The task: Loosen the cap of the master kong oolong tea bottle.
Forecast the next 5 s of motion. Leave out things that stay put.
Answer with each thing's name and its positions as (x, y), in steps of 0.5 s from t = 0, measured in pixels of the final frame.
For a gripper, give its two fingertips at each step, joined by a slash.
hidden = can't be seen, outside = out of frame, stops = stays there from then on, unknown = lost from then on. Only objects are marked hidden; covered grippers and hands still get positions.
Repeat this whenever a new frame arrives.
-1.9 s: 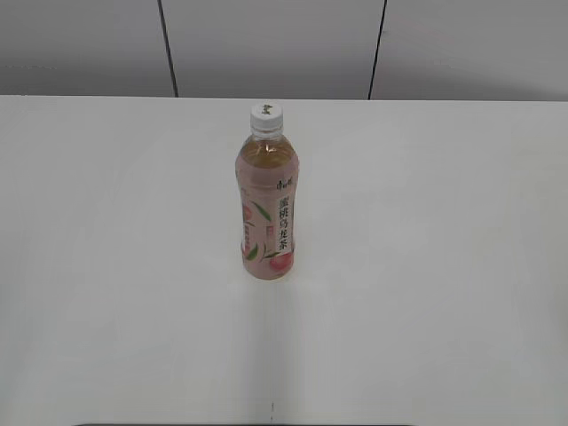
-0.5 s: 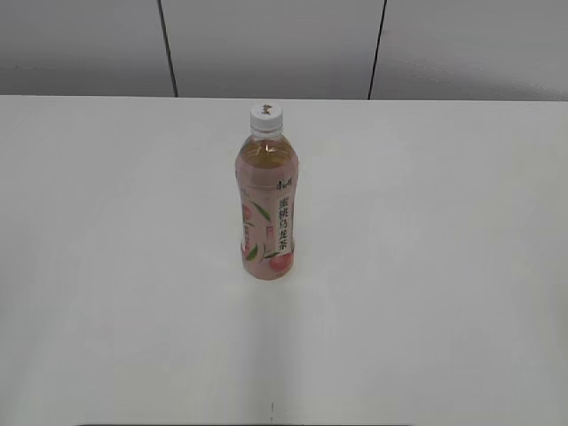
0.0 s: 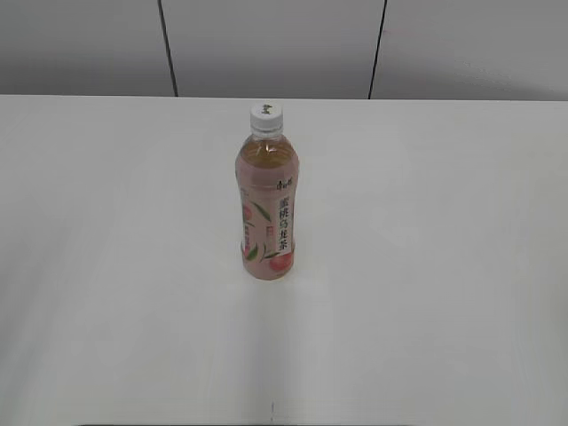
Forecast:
robot's left gripper: outside outside outside/(3, 209) (48, 204)/(80, 225) (93, 196)/(123, 218) (104, 197)/(133, 219) (112, 180)/(145, 194) (120, 176)/(154, 197) (181, 220)/(215, 251) (228, 196)/(259, 226) (257, 182)/(287, 210)

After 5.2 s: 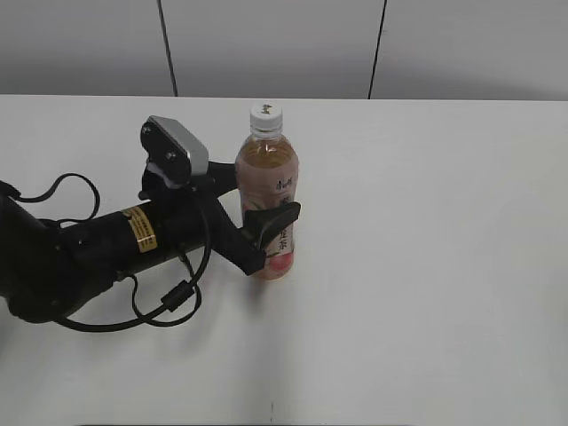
pink oolong tea bottle: (267, 199) (267, 199) (273, 206) (267, 202) (263, 198) (260, 198) (257, 199) (257, 200) stops
white bottle cap: (266, 115) (266, 115) (279, 124) (284, 121) (287, 121) (290, 128) (293, 138) (294, 138) (293, 142) stops
robot's left gripper: (266, 177)/(296, 202) (273, 182)/(294, 201) (278, 187)/(298, 208) (274, 184)/(293, 208) (268, 180)/(286, 206) (268, 187)/(284, 216) (264, 187)/(279, 217) (264, 187)/(279, 217) (262, 190)/(277, 220) stops
robot's right gripper: outside outside outside outside outside (403, 132)/(440, 139) (312, 104)/(355, 122) (293, 113)/(334, 134) (273, 128)/(314, 148) (276, 133)/(307, 148) (279, 142)/(305, 149)

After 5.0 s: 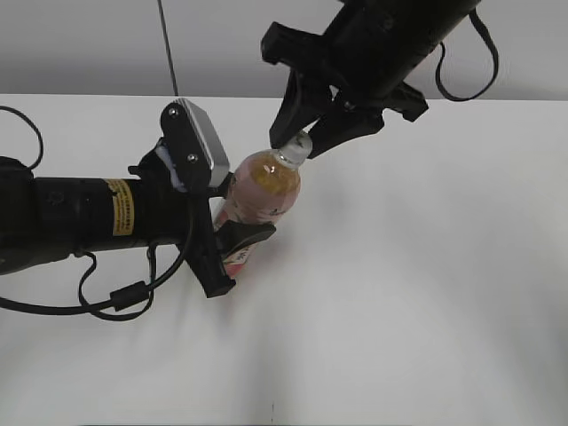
pink oolong tea bottle: (253, 202) (249, 199) (249, 197) (255, 187) (266, 176) (273, 184) (271, 201) (277, 204) stops
white bottle cap: (294, 146) (282, 135) (280, 131) (304, 95) (324, 56) hidden (413, 249) stops
robot's left gripper: (260, 191)/(275, 221) (256, 189)/(271, 218) (255, 187)/(271, 216) (260, 181)/(276, 210) (277, 141)/(298, 165) (279, 190)/(298, 210) (277, 188)/(297, 207) (280, 187)/(303, 212) (228, 215)/(258, 241) (149, 168)/(186, 183) (47, 177)/(86, 177)
robot's right gripper: (279, 142)/(305, 149) (280, 142)/(286, 123) (289, 148)/(271, 123) (297, 122)/(273, 99) (366, 86)/(361, 60) (402, 217)/(410, 205) (407, 258)/(419, 247) (390, 268)/(419, 247) (386, 239)/(417, 222) (393, 217)/(428, 201) (394, 218)/(429, 202)

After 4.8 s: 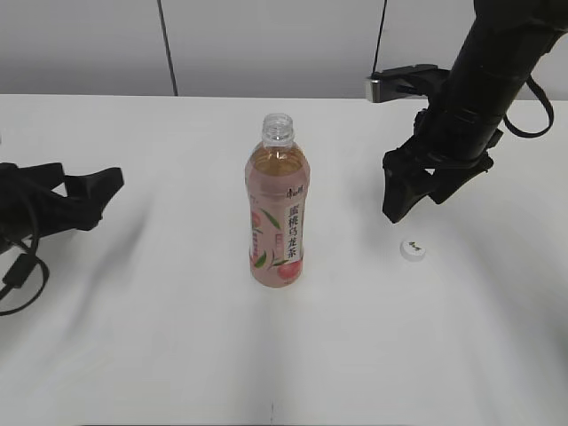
robot's left gripper: (76, 167)/(115, 170) (33, 177)/(72, 175) (6, 152)/(46, 144) (10, 173)/(51, 180) (23, 184)/(56, 203) (80, 192)/(97, 191) (101, 184)/(113, 184) (89, 173)/(101, 183) outside outside outside
robot's right gripper: (394, 218)/(429, 202) (394, 218)/(429, 202) (392, 217)/(427, 201) (391, 216)/(426, 200) (389, 214)/(424, 199) (383, 213)/(418, 200) (382, 215)/(418, 202) (381, 213)/(417, 200) (380, 210)/(415, 197) (416, 209)/(456, 193) (519, 221)/outside

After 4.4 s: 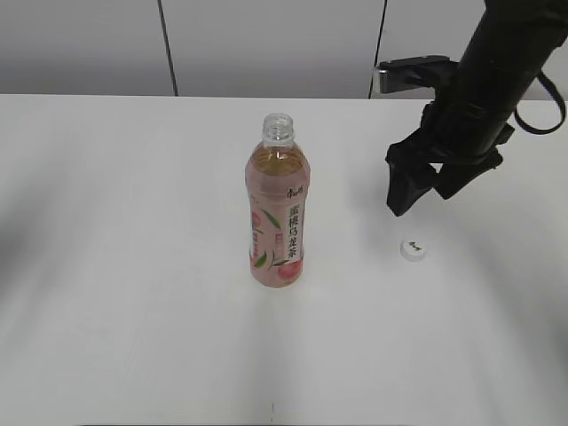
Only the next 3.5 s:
robot's right gripper: (398, 211)/(436, 197) (495, 205)/(549, 186) outside outside outside stops

